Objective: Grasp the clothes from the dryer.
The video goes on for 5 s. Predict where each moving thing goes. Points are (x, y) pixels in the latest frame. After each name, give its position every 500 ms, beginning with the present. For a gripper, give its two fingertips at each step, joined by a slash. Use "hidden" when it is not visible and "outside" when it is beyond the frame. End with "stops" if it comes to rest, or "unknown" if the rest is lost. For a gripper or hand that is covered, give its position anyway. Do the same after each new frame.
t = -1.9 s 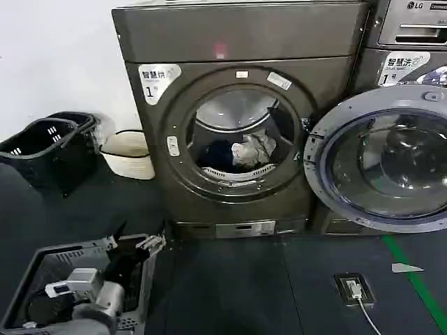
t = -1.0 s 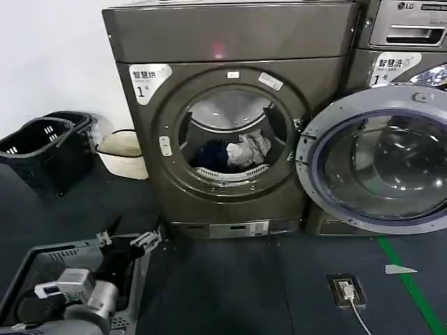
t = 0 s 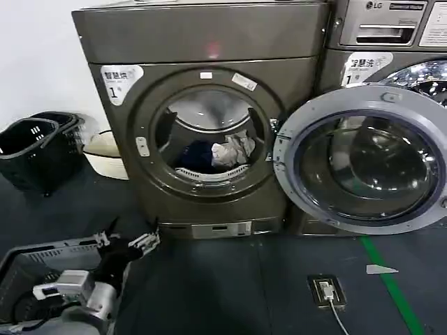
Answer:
navy blue garment: (196, 156) (186, 157) (178, 157) (173, 158) (173, 161) (170, 169) (167, 178) (164, 188) (160, 197) (156, 208) (153, 219)

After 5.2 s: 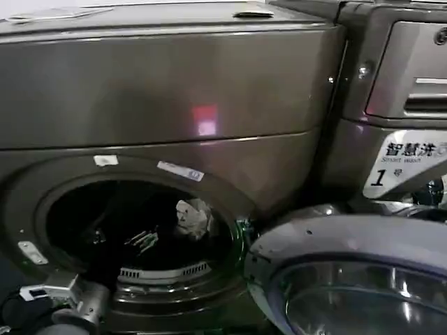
navy blue garment: (151, 224) (152, 225) (152, 226) (152, 226) (152, 226) (152, 226) (152, 226) (153, 226) (157, 219) (165, 208) (167, 205)
black two-finger gripper: (116, 211)/(157, 212) (126, 202)/(163, 203) (135, 200)/(171, 200) (145, 197)/(178, 198) (155, 195)/(185, 195) (149, 214)/(180, 219) (141, 220)/(162, 226) (148, 224)/(160, 228) (158, 211)/(163, 213) (164, 193)/(168, 194) (163, 189)/(168, 190)

